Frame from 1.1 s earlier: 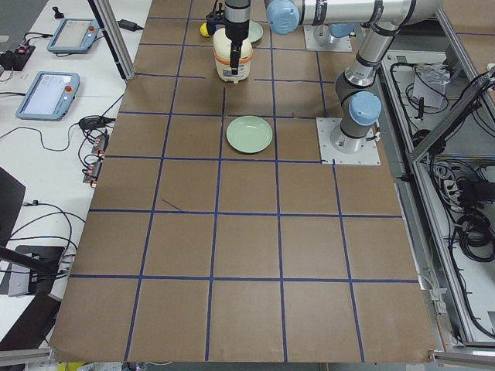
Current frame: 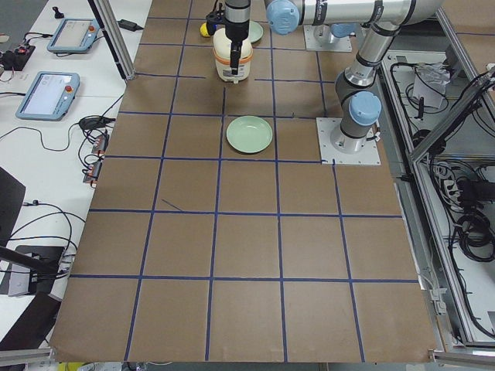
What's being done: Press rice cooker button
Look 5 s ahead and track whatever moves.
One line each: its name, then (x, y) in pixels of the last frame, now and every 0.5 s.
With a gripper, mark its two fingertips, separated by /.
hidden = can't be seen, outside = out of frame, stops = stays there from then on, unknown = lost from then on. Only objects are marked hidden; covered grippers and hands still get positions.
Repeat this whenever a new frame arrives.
white rice cooker lid: (233, 43) (233, 43) (233, 43) (233, 43) (233, 43) (233, 43) (233, 43) (233, 43) (240, 38) (248, 32) (248, 32)
left black gripper: (227, 22)/(227, 20) (227, 26)/(227, 24) (227, 29)/(227, 28) (227, 32)/(227, 31) (227, 34)/(227, 33) (227, 37)/(227, 35) (227, 38)/(227, 36) (227, 38)/(227, 36) (227, 32)/(227, 30) (227, 24)/(227, 22) (227, 21)/(227, 20)

